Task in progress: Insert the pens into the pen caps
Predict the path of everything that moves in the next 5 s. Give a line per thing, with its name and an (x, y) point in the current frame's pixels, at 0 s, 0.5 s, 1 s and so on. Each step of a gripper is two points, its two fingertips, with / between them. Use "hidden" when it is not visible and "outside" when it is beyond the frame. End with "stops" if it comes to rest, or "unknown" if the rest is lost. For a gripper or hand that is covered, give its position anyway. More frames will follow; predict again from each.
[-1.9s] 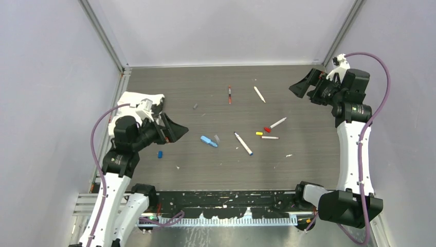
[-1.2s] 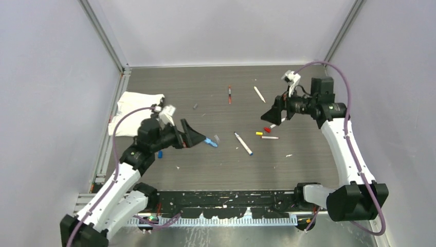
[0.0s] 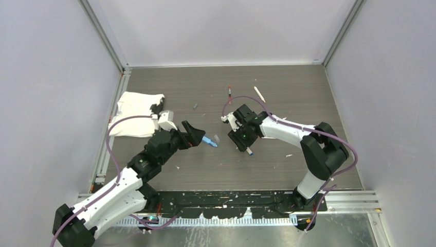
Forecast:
white marker with blue tip: (243, 143) (244, 143) (253, 125) (254, 118) (252, 119) (250, 119) (247, 118) (247, 117) (248, 116) (251, 116) (260, 118)
robot's left gripper: (189, 134)/(204, 131) (189, 135)/(204, 132) (197, 137)/(210, 135) (217, 126)/(225, 128) (236, 114)/(241, 116) (250, 117)/(253, 118) (250, 116)/(251, 116) (247, 111)/(248, 111) (246, 110)/(247, 110) (213, 122)/(224, 124) (197, 135)/(214, 139)
robot's right gripper: (241, 150)/(246, 144) (245, 147)/(247, 145) (250, 140)/(253, 138) (257, 121)/(258, 120) (252, 125)/(253, 124) (250, 127)/(251, 126) (248, 128)/(249, 125) (241, 126)/(242, 125) (241, 126)/(241, 125) (250, 129)/(251, 127) (262, 130)/(263, 128)

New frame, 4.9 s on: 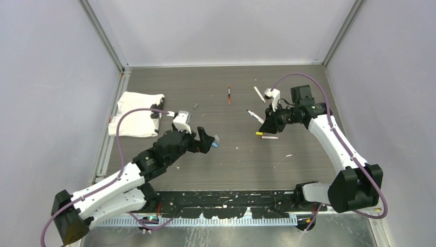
white marker with blue tip: (258, 118) (272, 116) (285, 114) (290, 113) (290, 113) (290, 113) (283, 115) (270, 117) (257, 124) (253, 129) (253, 129)
robot's left gripper: (196, 134)/(214, 138) (201, 133)/(218, 136) (211, 131)/(224, 134) (213, 133)/(225, 136) (213, 133)/(225, 136) (213, 133)/(225, 136) (212, 132)/(224, 134) (196, 131)/(211, 131) (170, 136)/(186, 135) (154, 150)/(168, 143) (155, 156)/(163, 150)
robot's right gripper: (260, 130)/(261, 128) (272, 125)/(274, 123) (288, 125)/(291, 124) (290, 125)/(292, 124) (290, 125)/(292, 124) (290, 125)/(292, 124) (289, 125)/(291, 124) (271, 129)/(273, 127) (259, 135)/(260, 132) (254, 139)/(255, 136) (255, 139)/(255, 136)

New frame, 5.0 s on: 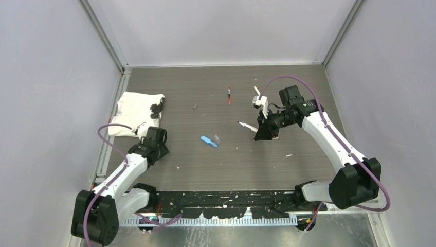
white marker with blue tip: (253, 129) (253, 129) (253, 129) (253, 130) (253, 130) (253, 130) (253, 130) (253, 130) (255, 143) (255, 153) (253, 155)
dark blue pen cap: hidden hidden hidden hidden hidden hidden hidden (171, 150) hidden (224, 155) (227, 160)
robot's left gripper: (155, 156)/(163, 151) (156, 158)/(162, 153) (159, 156)/(165, 151) (160, 152)/(165, 149) (161, 151)/(167, 148) (165, 150)/(170, 147) (164, 149)/(168, 146) (169, 149)/(172, 148) (204, 147)/(206, 147) (225, 158)/(226, 159) (230, 168)/(231, 169)
robot's right gripper: (255, 139)/(255, 136) (255, 139)/(256, 137) (255, 140)/(256, 137) (255, 140)/(256, 137) (255, 140)/(256, 138) (255, 140)/(256, 138) (256, 140)/(256, 137) (256, 140)/(256, 138) (259, 151)/(259, 147) stops

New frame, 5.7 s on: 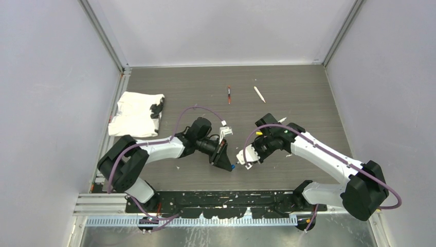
white marker with blue tip: (249, 159) (248, 160) (248, 161) (247, 162) (246, 163) (243, 159) (247, 146) (248, 124) (246, 117) stops
dark blue pen cap: (232, 166) (232, 167) (233, 168) (234, 170) (234, 170) (230, 163) (234, 145) (236, 114) (236, 104) stops
robot's left gripper: (232, 168)/(232, 170) (232, 168)/(233, 169) (232, 170)/(233, 172) (233, 171)/(234, 172) (235, 171)/(235, 172) (232, 151)/(235, 152) (218, 123)/(226, 130) (215, 109)/(223, 114) (224, 104)/(234, 107) (231, 98)/(237, 99) (233, 99)/(238, 99)
robot's right gripper: (254, 154)/(252, 151) (253, 155)/(251, 152) (251, 158)/(249, 155) (250, 161)/(247, 158) (250, 164)/(248, 161) (247, 163)/(245, 160) (251, 152)/(250, 148) (244, 134)/(244, 132) (242, 126)/(242, 125) stops

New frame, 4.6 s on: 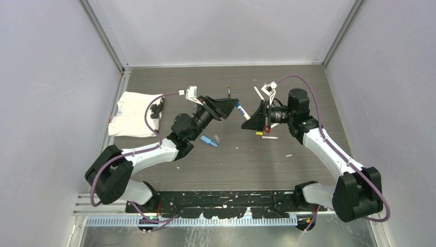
white marker with blue tip: (246, 115) (246, 115) (246, 116) (246, 116) (247, 121) (249, 127) (250, 132) (251, 126) (256, 120) (261, 116) (264, 116)
dark blue pen cap: (236, 104) (236, 104) (236, 104) (237, 104) (239, 110) (241, 116) (243, 121) (242, 115) (247, 109) (254, 107) (257, 105)
robot's left gripper: (232, 98)/(237, 99) (234, 99)/(238, 99) (235, 98)/(239, 97) (238, 98)/(239, 98) (241, 104)/(242, 104) (243, 111)/(244, 111) (247, 118)/(248, 119) (240, 126)/(247, 128) (221, 134)/(231, 143) (212, 142)/(224, 149) (209, 143)/(223, 149)
robot's right gripper: (242, 126)/(242, 125) (242, 126)/(242, 125) (241, 127)/(242, 126) (242, 127)/(242, 126) (243, 131)/(243, 129) (244, 136)/(245, 134) (245, 143)/(246, 141) (245, 138)/(246, 136) (252, 131)/(253, 128) (261, 120)/(263, 119) (263, 118)/(266, 118)

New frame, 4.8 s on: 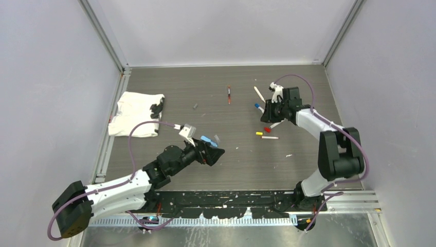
robot's left gripper: (211, 143)/(224, 149) (209, 143)/(222, 149) (208, 144)/(221, 150) (206, 143)/(220, 149) (203, 137)/(218, 143) (201, 127)/(218, 133) (200, 132)/(216, 136) (198, 135)/(213, 138) (198, 135)/(213, 139) (200, 137)/(214, 140) (210, 139)/(219, 139)
robot's right gripper: (262, 120)/(265, 119) (262, 118)/(267, 118) (263, 118)/(269, 118) (265, 106)/(272, 105) (279, 105)/(287, 101) (273, 115)/(282, 109) (280, 121)/(288, 120) (281, 129)/(287, 128) stops

